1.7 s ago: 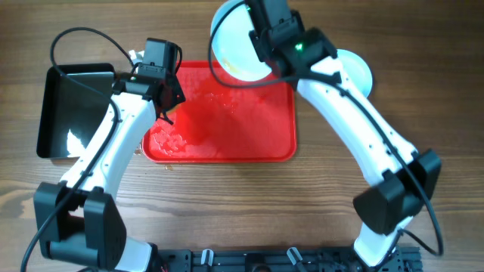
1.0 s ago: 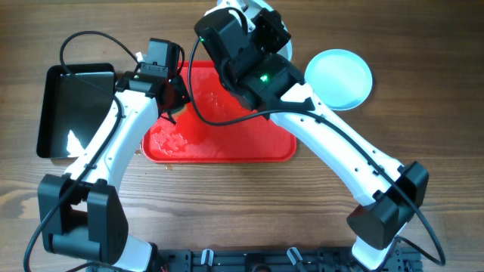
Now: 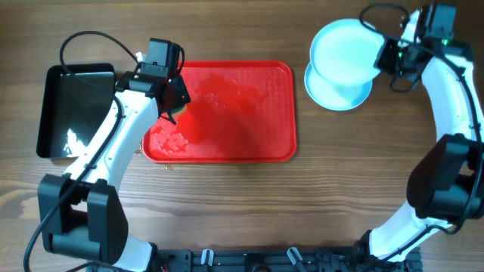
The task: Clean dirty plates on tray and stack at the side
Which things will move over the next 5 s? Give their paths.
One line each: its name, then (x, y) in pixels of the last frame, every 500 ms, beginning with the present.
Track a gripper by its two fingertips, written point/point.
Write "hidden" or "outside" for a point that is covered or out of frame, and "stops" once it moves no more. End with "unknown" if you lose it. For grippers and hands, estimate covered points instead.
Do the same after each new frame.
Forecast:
light blue plate: (346, 52) (343, 63) (339, 75) (338, 79) stops
green and orange sponge: (174, 106) (153, 99) (132, 93) (109, 104) (85, 127) (80, 124) stops
robot's left gripper: (171, 96)/(171, 96) (171, 96)/(171, 96) (166, 84)/(166, 84) (74, 106)/(74, 106) (76, 119)/(86, 104) (69, 99)/(89, 69) (73, 98)/(93, 68) stops
robot's right gripper: (381, 61)/(381, 61) (368, 78)/(378, 84) (314, 73)/(335, 84) (251, 92)/(277, 93) (248, 95)/(275, 96) (290, 98)/(325, 98) (305, 130)/(343, 138) (305, 118)/(344, 124) (314, 103)/(352, 93) (336, 132)/(376, 123) (350, 137)/(390, 137)

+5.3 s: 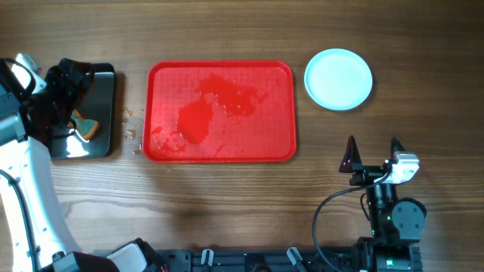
robot's left gripper: (74, 98)/(93, 68) (74, 98)/(93, 68) (77, 102)/(95, 71) (132, 102)/(165, 93) (136, 134)/(170, 131) (137, 148)/(172, 145) (131, 150)/(167, 146) (127, 143)/(167, 146) (124, 142)/(166, 145) (118, 144)/(160, 144) (117, 144)/(159, 143)

